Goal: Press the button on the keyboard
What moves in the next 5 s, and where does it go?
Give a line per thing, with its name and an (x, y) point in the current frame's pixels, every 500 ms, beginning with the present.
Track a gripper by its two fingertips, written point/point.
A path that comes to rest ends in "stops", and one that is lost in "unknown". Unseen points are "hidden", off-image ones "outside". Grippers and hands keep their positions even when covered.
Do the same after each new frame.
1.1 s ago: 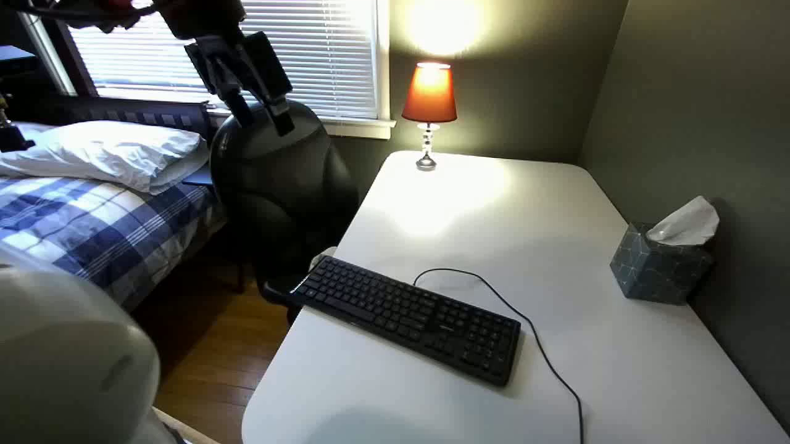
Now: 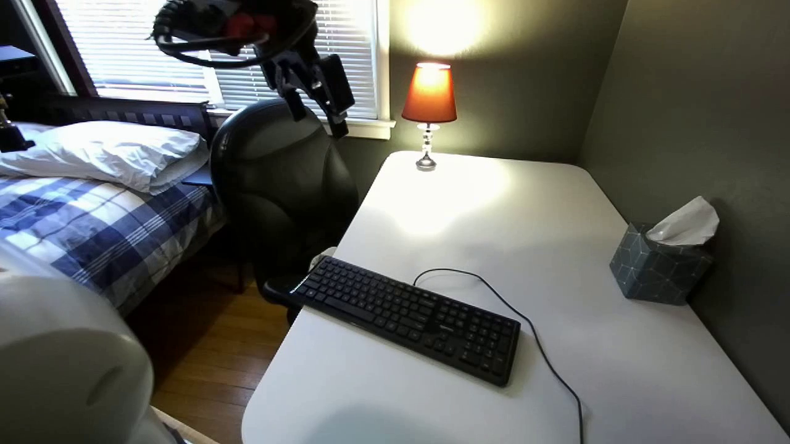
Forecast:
gripper: (344, 136)/(305, 121) (367, 172)/(329, 154) (391, 201)/(349, 186) (394, 201)/(351, 187) (400, 216)/(359, 202) (405, 234)/(372, 225) (395, 253)/(385, 250) (394, 269)/(394, 269) (395, 279)/(395, 279) (397, 281)/(397, 281) (401, 285)/(401, 284)

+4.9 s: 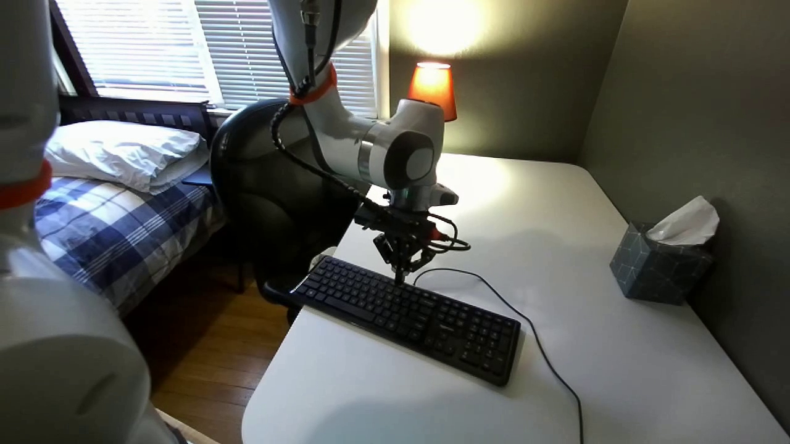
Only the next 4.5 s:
gripper: (400, 283)/(400, 283) (403, 288)/(402, 288) (400, 288)/(400, 288) (399, 287)/(399, 287) (399, 288)/(399, 288) (399, 288)/(399, 288) (399, 288)/(399, 288) (399, 288)/(399, 288) (402, 278)/(402, 278) (413, 268)/(393, 261)

